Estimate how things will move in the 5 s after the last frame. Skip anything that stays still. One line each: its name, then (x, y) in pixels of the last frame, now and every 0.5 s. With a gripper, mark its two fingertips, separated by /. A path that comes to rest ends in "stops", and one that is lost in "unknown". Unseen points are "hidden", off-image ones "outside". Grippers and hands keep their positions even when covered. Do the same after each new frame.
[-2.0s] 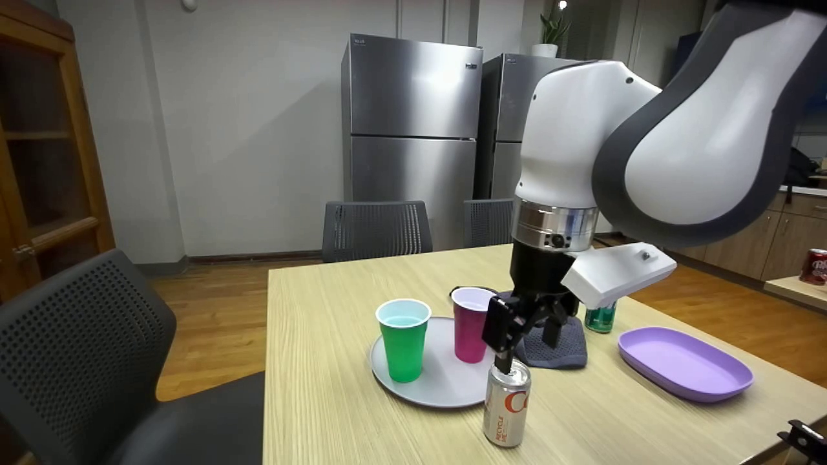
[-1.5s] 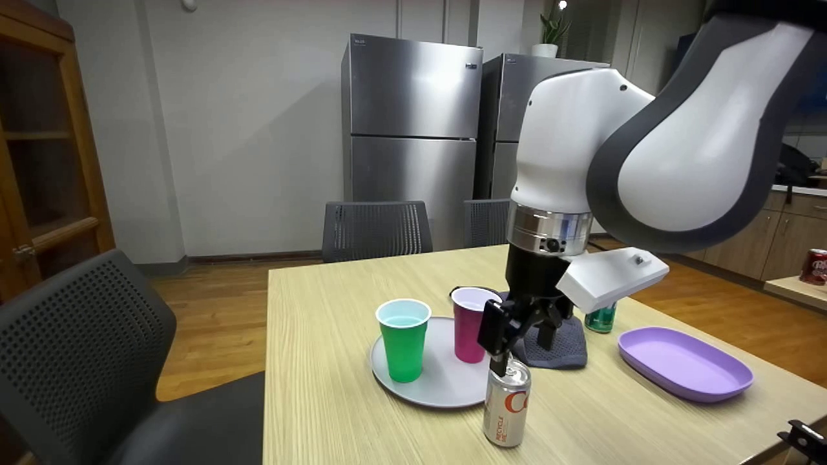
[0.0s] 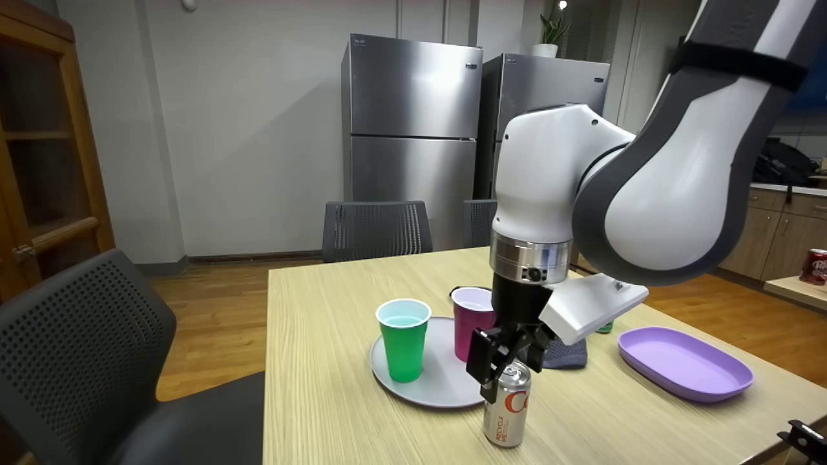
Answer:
silver Diet Coke can: (507, 403) (507, 403) (507, 403) (506, 403) (505, 398) (504, 386) (513, 362) (532, 335) (555, 311) (583, 294) (619, 293)
gripper: (529, 368)/(490, 398) (532, 373)/(492, 402) (530, 375)/(490, 404) (524, 382)/(497, 402) (525, 381)/(497, 399) (523, 369)/(491, 382) (533, 347)/(501, 356) (551, 314)/(518, 320) (573, 289)/(540, 291) (606, 281)/(573, 283) (642, 278)/(607, 280)

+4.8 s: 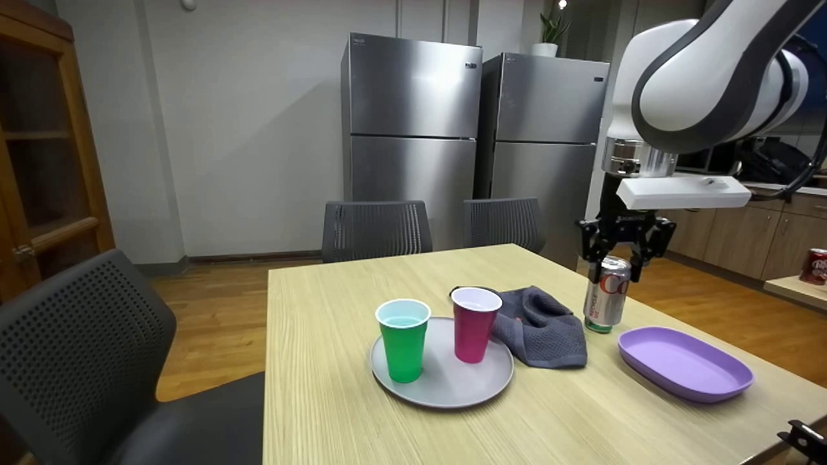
silver Diet Coke can: (607, 292) (638, 294) (669, 301) (695, 307) (713, 312) (709, 317) (709, 335) (704, 343) (702, 346) (702, 348) (708, 360)
gripper: (629, 279)/(595, 282) (661, 283)/(624, 284) (694, 290)/(654, 291) (722, 296)/(678, 296) (741, 302)/(695, 301) (735, 308)/(691, 306) (736, 327)/(693, 323) (732, 337)/(690, 331) (729, 341)/(686, 333) (730, 344)/(687, 336) (744, 342)/(680, 330)

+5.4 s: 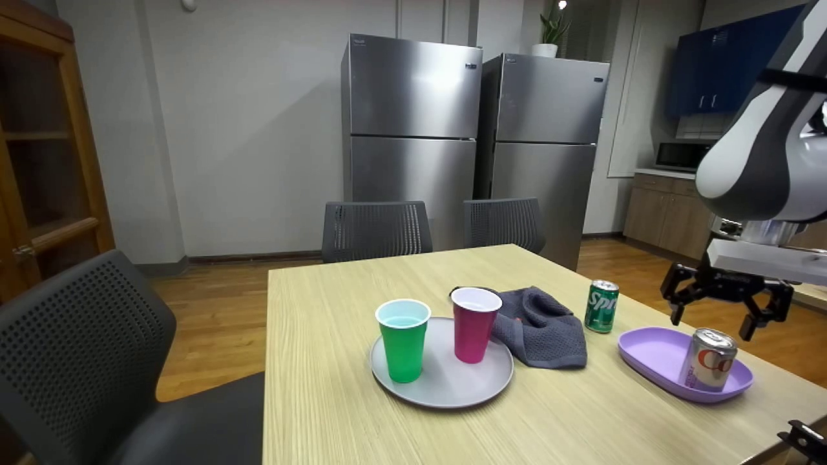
gripper: (741, 336)/(678, 324) (748, 329)/(685, 320) (747, 329)/(685, 320) (744, 326)/(681, 316) (707, 298)/(651, 284) (673, 287)/(623, 275) (653, 293)/(608, 282) (638, 289)/(596, 278) (631, 290)/(589, 279) (626, 297)/(585, 287) (623, 302)/(582, 292)

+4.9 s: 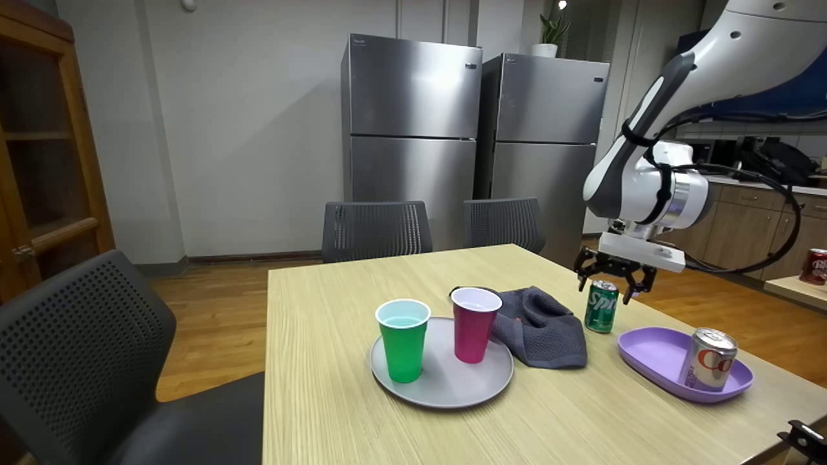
green Sprite can: (601, 306) (598, 305) (603, 293) (608, 280) (622, 274) (640, 281) (660, 296) (673, 309) (677, 319) (679, 327) (681, 333)
gripper: (624, 302)/(583, 292) (614, 301)/(586, 294) (614, 300)/(587, 293) (622, 280)/(595, 272) (637, 269)/(609, 260) (654, 277)/(625, 269) (676, 292)/(645, 285) (690, 304)/(657, 298) (696, 315)/(663, 309) (700, 325)/(666, 320) (707, 314)/(657, 306)

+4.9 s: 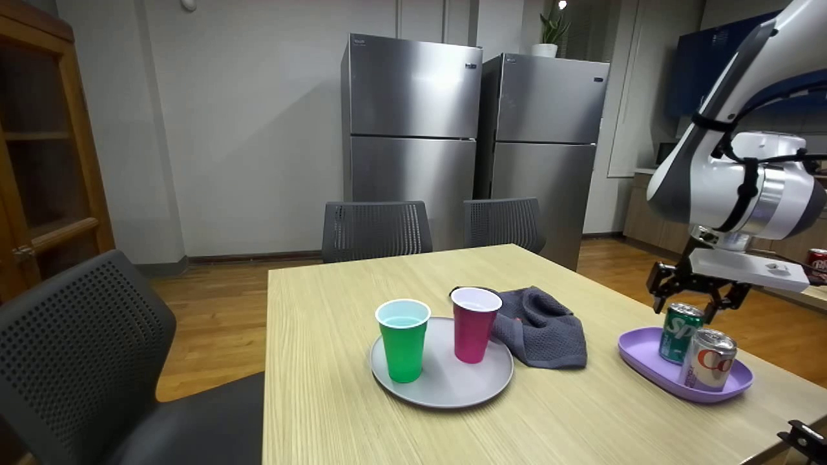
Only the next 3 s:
gripper: (703, 320)/(660, 313) (711, 297)/(662, 288) (702, 279)/(654, 268) (696, 270)/(650, 260) stops

